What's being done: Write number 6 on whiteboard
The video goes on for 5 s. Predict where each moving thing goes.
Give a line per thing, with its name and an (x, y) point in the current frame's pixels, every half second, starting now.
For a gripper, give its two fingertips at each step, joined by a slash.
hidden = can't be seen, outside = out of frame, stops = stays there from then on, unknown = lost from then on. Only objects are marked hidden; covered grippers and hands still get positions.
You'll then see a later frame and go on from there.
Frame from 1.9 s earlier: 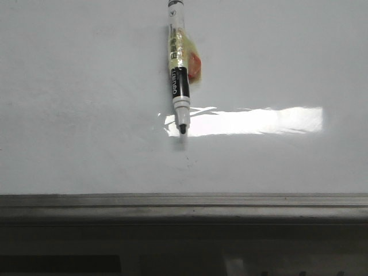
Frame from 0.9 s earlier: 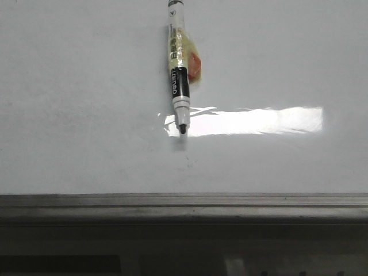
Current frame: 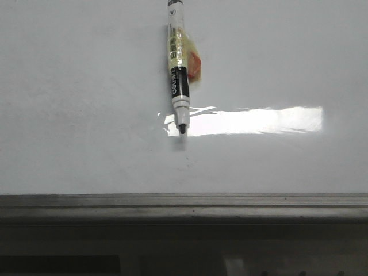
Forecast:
whiteboard marker with taped red magnet: (182, 64) (182, 64) (182, 64) (182, 64) (182, 64) (182, 64) (181, 65) (173, 70) (181, 70) (193, 66) (217, 46)
left gripper: outside outside outside (100, 45)/(62, 67) (160, 64)/(116, 89) (183, 75)/(136, 102) (184, 92)/(153, 110) (179, 110)/(166, 117) (169, 125)/(159, 125) (164, 135)/(158, 129) (184, 123)/(178, 118)

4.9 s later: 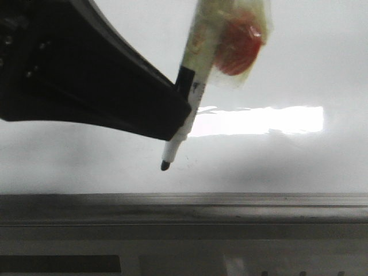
whiteboard marker with taped red magnet: (213, 48) (236, 37) (252, 38) hidden hidden hidden hidden hidden hidden (274, 1) (274, 8)
left gripper: (181, 124)/(175, 118) (199, 120)/(193, 115) (201, 75)/(176, 65) outside outside outside outside outside outside outside outside

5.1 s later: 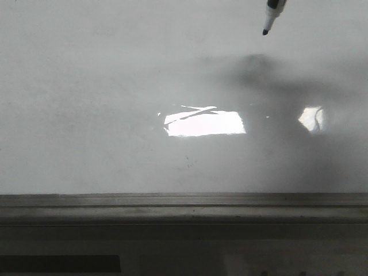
whiteboard marker with taped red magnet: (274, 9) (278, 12) (275, 33) (270, 40) (269, 31) (267, 22) (315, 18) (217, 34) (170, 29) (164, 31) (133, 42)
left gripper: outside outside outside outside outside outside (46, 22)/(35, 25) (202, 6)/(172, 10) (205, 13)/(177, 14) (193, 34)/(167, 38) (155, 59)/(134, 65)

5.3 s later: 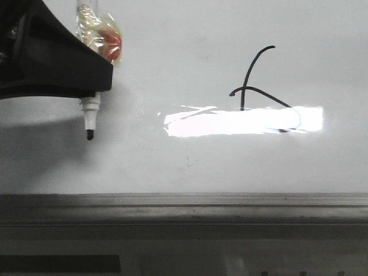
whiteboard marker with taped red magnet: (93, 57) (120, 66) (146, 74) (154, 70) (151, 69) (149, 76) (151, 77) (155, 78) stops
left gripper: (110, 78)/(94, 84) (135, 88)/(121, 94) (161, 98)/(148, 104) (169, 94)/(157, 100) (165, 93)/(154, 99) (164, 100)/(152, 106) (175, 95)/(146, 107) (193, 87)/(136, 108) outside outside outside

